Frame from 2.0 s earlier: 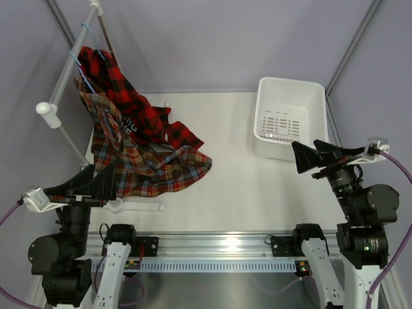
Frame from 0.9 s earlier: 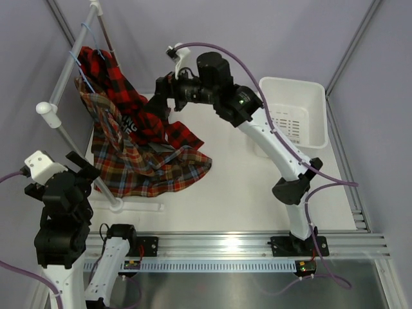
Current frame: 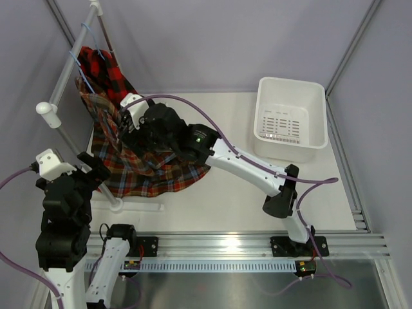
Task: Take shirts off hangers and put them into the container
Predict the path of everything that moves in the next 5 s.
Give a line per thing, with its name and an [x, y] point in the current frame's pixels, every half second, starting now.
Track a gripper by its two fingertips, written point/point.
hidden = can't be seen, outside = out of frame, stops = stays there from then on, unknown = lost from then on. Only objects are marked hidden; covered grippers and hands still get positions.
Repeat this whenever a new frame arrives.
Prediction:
brown plaid shirt: [140, 160] [140, 160] [140, 160] [140, 158] [137, 155] [132, 150] [130, 146] [128, 142] [136, 149] [156, 154] [180, 158]
light blue wire hanger: [97, 100] [97, 100] [97, 100] [96, 99] [94, 99] [84, 101] [79, 97] [80, 91] [107, 104] [143, 112] [173, 104]
red and black checked shirt: [134, 108] [134, 108] [134, 108] [134, 108] [133, 108] [131, 107] [131, 107] [133, 107] [128, 104] [121, 93] [127, 86]
robot's left gripper: [73, 174]/[99, 158] [81, 171]/[106, 159] [81, 171]/[106, 160] [85, 171]/[109, 161] [87, 171]/[111, 162] [91, 169]/[115, 161] [94, 170]/[118, 162] [95, 170]/[119, 162] [106, 163]/[129, 160] [116, 159]/[139, 158] [125, 151]/[146, 157]
robot's right gripper: [129, 144]/[146, 123] [119, 138]/[135, 116] [115, 148]/[128, 127] [114, 139]/[126, 119] [123, 120]/[123, 120] [121, 119]/[121, 119] [117, 113]/[117, 113] [117, 101]/[117, 101] [132, 110]/[132, 110] [180, 125]/[180, 125] [216, 129]/[216, 129]

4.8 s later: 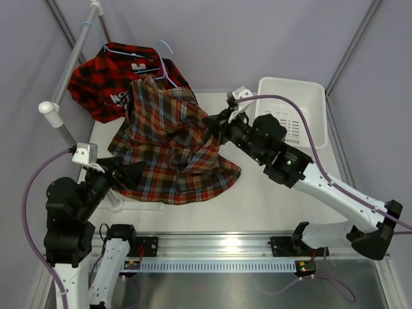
brown plaid shirt: [174, 150] [194, 174] [200, 181] [200, 181] [200, 181] [199, 181] [198, 179] [196, 177] [196, 175] [195, 171] [199, 168]
light blue wire hanger: [170, 90] [180, 131] [185, 144] [184, 143] [183, 142] [182, 141] [179, 138] [175, 136] [174, 133] [173, 129] [172, 129]
red and black checked shirt: [122, 82] [136, 94] [138, 97] stops
robot's left gripper: [122, 156]/[145, 160] [140, 121]/[155, 128] [152, 110]/[163, 124] [168, 118]/[174, 130] [175, 120]/[179, 128] [179, 124]/[179, 124] [172, 121]/[172, 122] [170, 120]/[171, 120] [169, 115]/[169, 116] [168, 113]/[168, 114] [162, 115]/[162, 116]
robot's right gripper: [205, 118]/[205, 118] [229, 153]/[229, 153] [236, 165]/[236, 165] [232, 165]/[232, 165] [232, 164]/[232, 164] [232, 162]/[232, 162] [227, 168]/[240, 147] [241, 153]/[241, 152] [242, 151]/[247, 146] [252, 146]/[252, 146] [285, 121]/[285, 121]

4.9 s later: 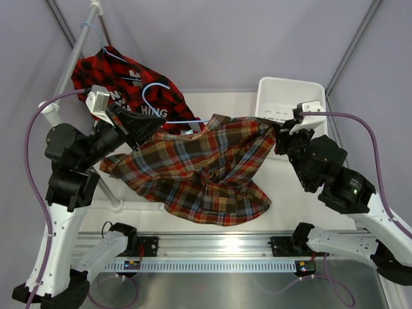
brown plaid shirt: [197, 169] [211, 163] [211, 168] [203, 187] stops
light blue wire hanger: [171, 130] [178, 120] [189, 103] [189, 102] [176, 99] [185, 98] [190, 98] [195, 98] [194, 98] [185, 95] [185, 97]
robot's left gripper: [163, 116]/[163, 117] [168, 108]/[168, 108] [166, 100]/[166, 100] [171, 95]/[171, 96] [154, 96]/[154, 96] [171, 96]/[172, 96] [184, 88]/[184, 88] [184, 93]/[185, 93] [184, 93]/[185, 93] [179, 94]/[180, 94] [175, 113]/[192, 111]
robot's right gripper: [277, 122]/[277, 122] [300, 130]/[300, 130] [298, 140]/[298, 140] [230, 140]/[230, 139] [234, 121]/[260, 115] [202, 144]/[219, 130] [186, 150]/[204, 136] [183, 143]/[201, 129] [184, 140]/[194, 133] [192, 137]/[192, 137] [199, 139]/[199, 139]

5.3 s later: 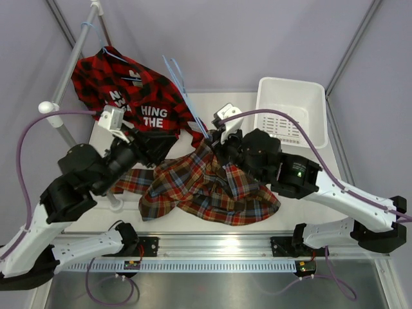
light blue wire hanger: [188, 100] [166, 107] [144, 113] [129, 113] [119, 100] [109, 103] [99, 106] [102, 105] [127, 95] [141, 89] [157, 102]
robot's left gripper: [167, 133]/[176, 136] [159, 171]/[159, 171] [156, 183]/[156, 183] [161, 184]/[161, 185] [153, 189]/[153, 189] [152, 183]/[159, 194] [159, 185]/[168, 206] [155, 180]/[166, 199] [157, 144]/[176, 152] [164, 122]/[184, 124] [158, 118]/[175, 119]
robot's right gripper: [207, 139]/[207, 139] [200, 130]/[200, 130] [173, 140]/[173, 140] [164, 136]/[164, 136] [151, 123]/[151, 123] [142, 128]/[142, 128] [135, 126]/[135, 126] [137, 125]/[137, 125] [153, 116]/[153, 116] [169, 115]/[169, 115] [185, 127]/[185, 127]

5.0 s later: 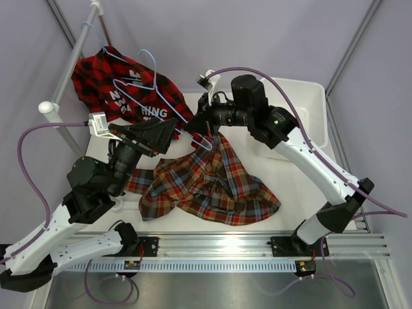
light blue wire hanger: [158, 103] [159, 107] [159, 111] [156, 111] [150, 108] [149, 109] [150, 109] [152, 109] [153, 107] [153, 102] [135, 102]
robot's left gripper: [159, 118]/[175, 118] [169, 115]/[184, 111] [178, 115]/[190, 112] [180, 109]/[180, 109] [173, 110]/[173, 110] [171, 109]/[171, 109] [171, 109]/[171, 108] [174, 109]/[174, 109] [171, 111]/[177, 107] [179, 125]/[192, 125] [155, 163]/[162, 168]
robot's right gripper: [186, 127]/[186, 127] [188, 133]/[188, 133] [190, 135]/[190, 135] [193, 138]/[193, 138] [211, 155]/[221, 135] [211, 161]/[216, 149] [211, 161]/[216, 148] [210, 159]/[213, 149] [207, 154]/[207, 154] [209, 149]/[209, 149] [196, 142]/[196, 142]

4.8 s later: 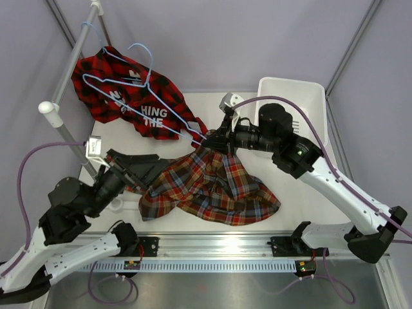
brown plaid shirt: [204, 185] [204, 185] [204, 185] [204, 185] [204, 185] [204, 185] [204, 185] [204, 185] [204, 185] [206, 180] [233, 112]
light blue wire hanger: [145, 98] [115, 107] [89, 109] [89, 111] [89, 112] [90, 113] [91, 117] [94, 116] [97, 111] [92, 111] [88, 113]
robot's left gripper: [159, 155]/[168, 160] [166, 175]/[175, 180] [160, 180]/[168, 185] [159, 182]/[167, 187] [155, 182]/[162, 188] [156, 183]/[163, 189] [158, 184]/[165, 189] [164, 183]/[173, 187] [162, 182]/[171, 185] [161, 182]/[169, 184] [170, 182]/[178, 187]
robot's right gripper: [203, 142]/[203, 142] [178, 135]/[178, 135] [159, 129]/[159, 129] [152, 133]/[152, 133] [160, 145]/[168, 127] [203, 150]/[222, 141] [201, 152]/[219, 144] [196, 170]/[213, 160] [192, 173]/[207, 165] [205, 151]/[205, 151] [278, 61]/[278, 61]

